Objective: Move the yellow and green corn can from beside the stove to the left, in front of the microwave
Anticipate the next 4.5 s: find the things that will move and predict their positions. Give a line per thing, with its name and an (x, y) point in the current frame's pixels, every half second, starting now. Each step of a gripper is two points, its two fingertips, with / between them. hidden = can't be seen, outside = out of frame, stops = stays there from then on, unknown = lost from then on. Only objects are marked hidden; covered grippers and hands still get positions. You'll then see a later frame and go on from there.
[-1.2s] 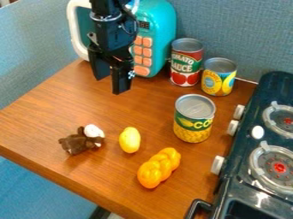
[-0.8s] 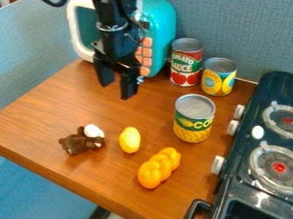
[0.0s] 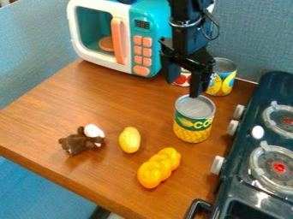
yellow and green corn can: (194, 118) (194, 118) (194, 118) (194, 119) (189, 118) (179, 113) (155, 104) (126, 97) (106, 94) (86, 91)
black robot gripper: (173, 81)/(195, 96) (183, 92)/(207, 107) (183, 101)/(207, 116) (185, 105)/(209, 120) (182, 103)/(206, 118) (171, 98)/(194, 113) (147, 88)/(169, 103) (115, 81)/(137, 93) (91, 77)/(114, 88) (67, 73)/(91, 83)

